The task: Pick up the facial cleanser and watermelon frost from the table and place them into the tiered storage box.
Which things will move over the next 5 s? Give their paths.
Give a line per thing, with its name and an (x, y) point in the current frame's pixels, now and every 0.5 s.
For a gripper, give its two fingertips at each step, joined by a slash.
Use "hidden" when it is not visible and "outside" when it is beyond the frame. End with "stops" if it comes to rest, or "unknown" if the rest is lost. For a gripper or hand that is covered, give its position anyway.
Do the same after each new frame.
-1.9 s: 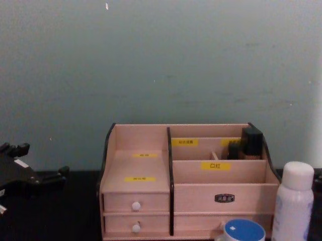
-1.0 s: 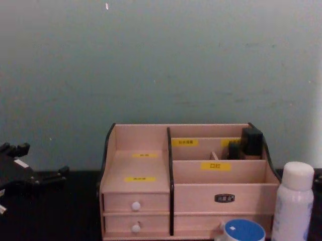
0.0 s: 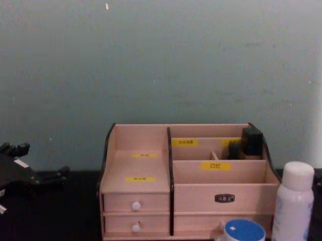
white spray bottle: (294, 209) (294, 209) (294, 209) (294, 209) (294, 209) (294, 209) (294, 209) (294, 209) (294, 209) (296, 204) (300, 174)
robot's right gripper: (316, 177)/outside outside outside (308, 228)/outside (288, 221)/(321, 200) (276, 211)/(308, 191) (270, 211)/(303, 192) (270, 212)/(303, 193) (276, 208)/(296, 196) (278, 205)/(298, 194) (289, 161)/(308, 151)

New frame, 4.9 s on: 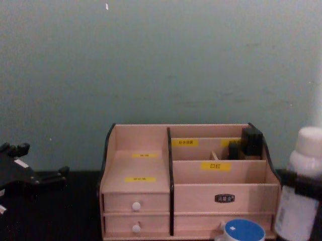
white spray bottle: (301, 184) (295, 134) (265, 125) (234, 116) (212, 111) (204, 114) (202, 126) (202, 135) (200, 142) (198, 145) (198, 145)
robot's right gripper: (287, 176)/(306, 165) (278, 124)/(297, 116) (240, 98)/(258, 93) (209, 101)/(226, 96) (199, 106)/(216, 101) (190, 106)/(207, 101) (189, 120)/(206, 114) (187, 134)/(204, 128) (188, 136)/(204, 130) (183, 138)/(210, 128) (182, 137)/(210, 127)

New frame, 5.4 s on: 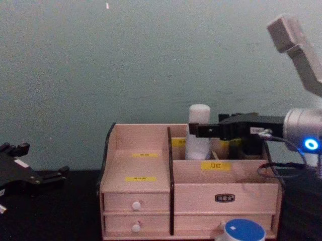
robot's right gripper: (193, 128)/(222, 118) (220, 156)/(247, 141) (242, 212)/(266, 189) outside/(274, 216) outside/(272, 223) outside/(262, 219) outside/(256, 218) outside/(254, 221) outside/(254, 222) outside/(250, 225) outside/(250, 224)

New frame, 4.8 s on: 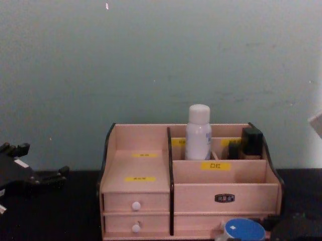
frosted jar with blue lid: (242, 238) (242, 232) (230, 196) (200, 166) (177, 149) (157, 142) (147, 148) (143, 153) (142, 156) (141, 159) (141, 159)
robot's right gripper: outside/(250, 225) (233, 232)/(250, 212) (221, 189)/(238, 171) (189, 155)/(208, 141) (161, 139)/(181, 127) (144, 134)/(164, 124) (132, 142)/(152, 132) (130, 150)/(151, 140) (130, 151)/(150, 141) (126, 153)/(154, 138) (127, 153)/(155, 138)

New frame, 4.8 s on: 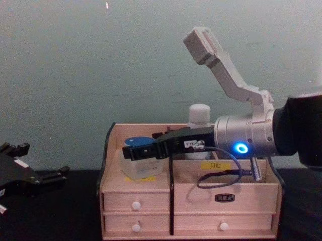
robot's right gripper: (126, 153)/(154, 138) (127, 140)/(155, 126) (146, 103)/(175, 93) (209, 90)/(239, 80) (272, 111)/(304, 102) (298, 149)/outside (299, 175)/outside (293, 183)/outside stops

